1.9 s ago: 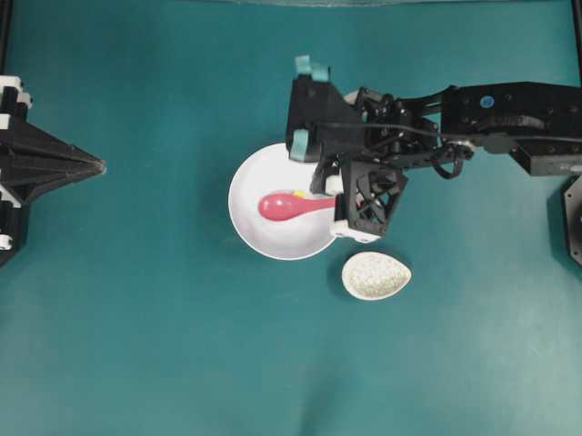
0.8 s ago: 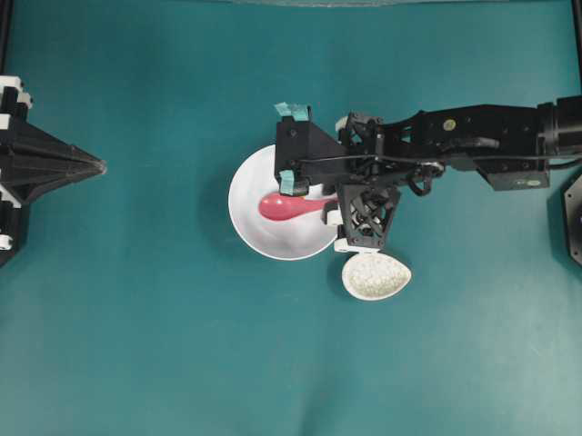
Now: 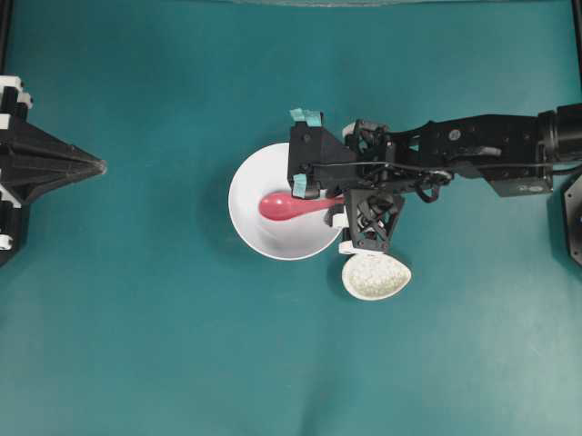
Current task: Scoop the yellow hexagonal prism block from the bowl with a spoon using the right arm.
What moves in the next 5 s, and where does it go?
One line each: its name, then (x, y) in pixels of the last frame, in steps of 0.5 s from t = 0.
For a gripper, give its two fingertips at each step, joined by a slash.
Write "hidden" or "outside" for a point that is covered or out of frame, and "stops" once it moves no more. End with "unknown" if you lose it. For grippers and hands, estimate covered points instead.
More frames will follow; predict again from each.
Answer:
red spoon: (308, 204) (308, 204) (301, 206) (308, 227) (336, 252) (384, 269) (394, 271) (402, 273) (396, 274) (404, 274) (409, 274)
right gripper: (328, 194)/(326, 220) (327, 195)/(325, 219) (319, 200)/(317, 212) (333, 219)/(331, 231) (365, 243)/(363, 256) (412, 260)/(410, 276) (421, 259)/(420, 278) (430, 257)/(428, 280) (434, 254)/(433, 282) (404, 237)/(405, 267) (383, 220)/(385, 253)

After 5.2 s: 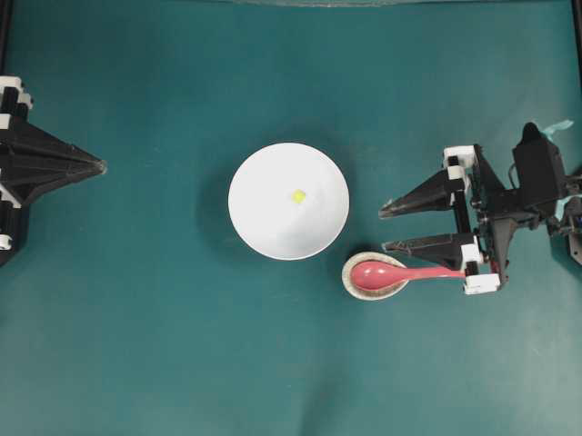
red spoon: (409, 274) (409, 274) (409, 274) (409, 274) (409, 274) (409, 274) (409, 274) (408, 274) (409, 265) (387, 240) (358, 210)
right gripper: (380, 213)/(383, 247) (385, 221)/(385, 251) (399, 255)/(403, 289) (410, 260)/(411, 289) (412, 260)/(413, 288) (414, 261)/(415, 287) (416, 262)/(417, 283) (415, 262)/(417, 280) (417, 254)/(419, 272) (398, 227)/(397, 245) (372, 196)/(369, 213)

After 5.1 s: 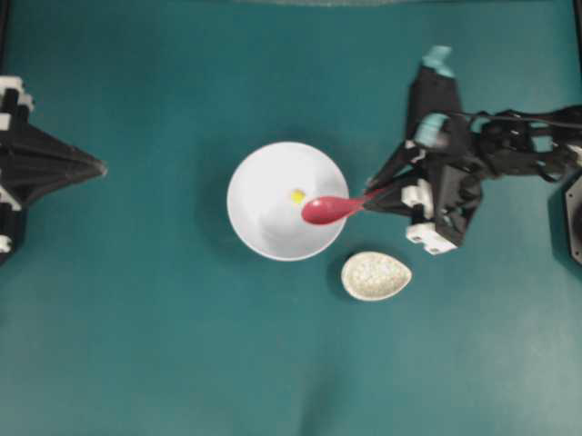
red spoon: (351, 203) (347, 198) (343, 193) (332, 194) (318, 199) (299, 195) (286, 190) (291, 185) (316, 187) (338, 197) (319, 195)
yellow hexagonal block: (298, 196) (298, 196) (298, 196) (292, 195) (281, 194) (265, 183) (267, 186) (285, 208) (287, 211) (285, 210) (270, 207)
right gripper: (366, 189)/(363, 205) (357, 187)/(354, 200) (348, 184)/(345, 194) (337, 187)/(334, 195) (325, 193)/(323, 201) (308, 190)/(305, 199) (295, 185)/(292, 194) (301, 178)/(298, 189) (326, 179)/(323, 190) (346, 190)/(344, 200) (327, 189)/(324, 198)

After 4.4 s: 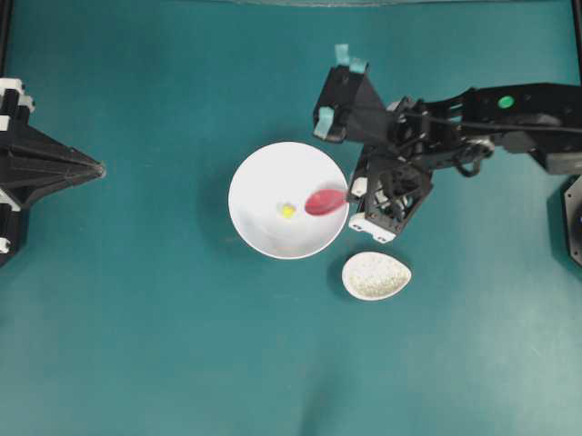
red spoon: (341, 197) (323, 195) (305, 193) (288, 190) (284, 190) (285, 190) (288, 189) (294, 190) (302, 183) (309, 182) (314, 182)
yellow hexagonal block: (287, 211) (273, 207) (259, 204) (246, 200) (242, 200) (242, 199) (242, 195) (243, 195) (251, 185) (259, 184) (265, 183)
right gripper: (350, 191)/(347, 200) (331, 189)/(328, 198) (311, 188)/(308, 197) (296, 183)/(292, 192) (288, 181)/(284, 191) (286, 181)/(282, 192) (288, 182)/(285, 194) (296, 181)/(294, 194) (311, 172)/(311, 188) (318, 170)/(319, 187) (323, 168)/(324, 187)

